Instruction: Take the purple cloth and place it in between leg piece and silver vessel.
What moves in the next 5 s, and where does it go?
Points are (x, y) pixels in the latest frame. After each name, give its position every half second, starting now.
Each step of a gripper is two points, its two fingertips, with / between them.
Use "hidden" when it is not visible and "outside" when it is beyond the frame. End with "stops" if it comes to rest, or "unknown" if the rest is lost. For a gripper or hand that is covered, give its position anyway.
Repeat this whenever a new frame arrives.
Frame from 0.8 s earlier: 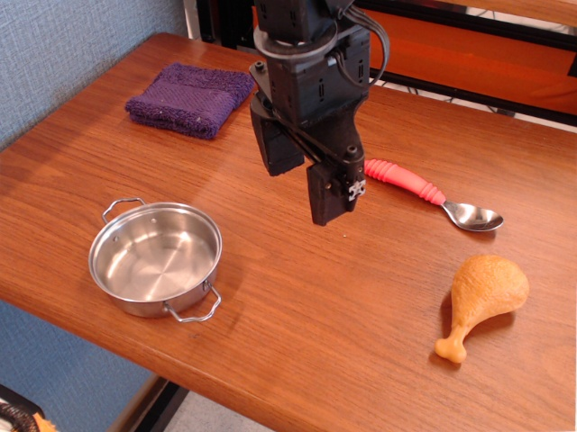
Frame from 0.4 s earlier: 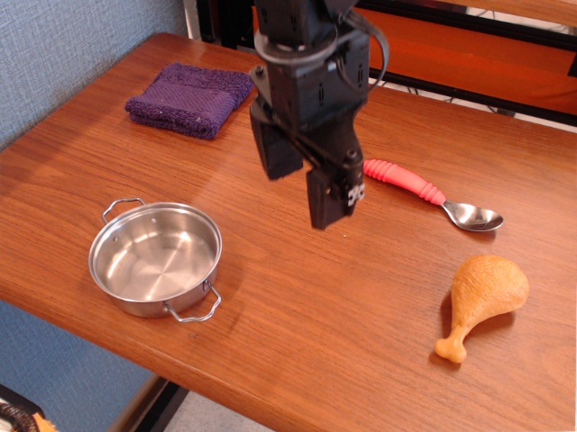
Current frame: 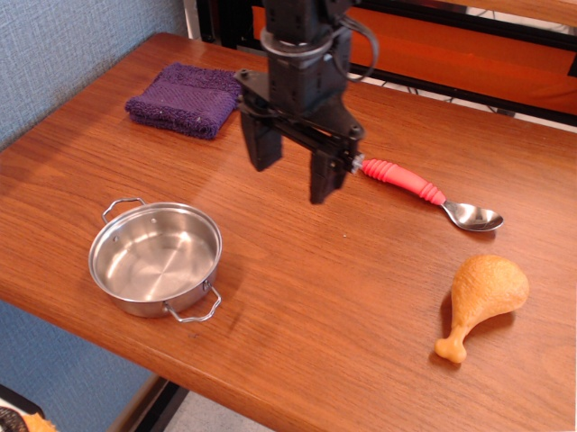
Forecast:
purple cloth: (190, 100) (190, 100) (190, 100) (190, 100) (192, 105) (199, 116) (209, 130) (231, 149) (253, 169) (274, 193) (295, 220)
black robot gripper: (267, 165)/(325, 197) (210, 111)/(268, 130) (160, 78)/(214, 92) (143, 82)/(193, 92) (149, 95)/(194, 108) (160, 106)/(197, 124) (173, 117)/(202, 140) (195, 133)/(220, 161) (217, 150)/(239, 182) (238, 171)/(259, 207) (258, 196)/(280, 235)

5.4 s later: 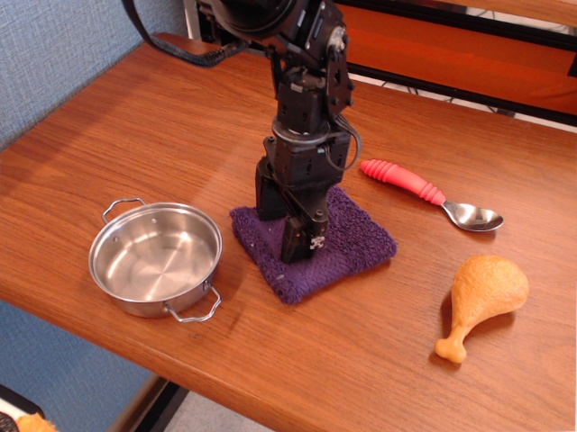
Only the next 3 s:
purple cloth: (312, 242) (314, 262) (315, 274) stops
black robot gripper: (273, 215)/(297, 257) (273, 234)/(296, 279) (278, 227)/(303, 272) (270, 180)/(304, 219) (215, 138)/(262, 166) (210, 107)/(265, 126) (206, 77)/(267, 85)

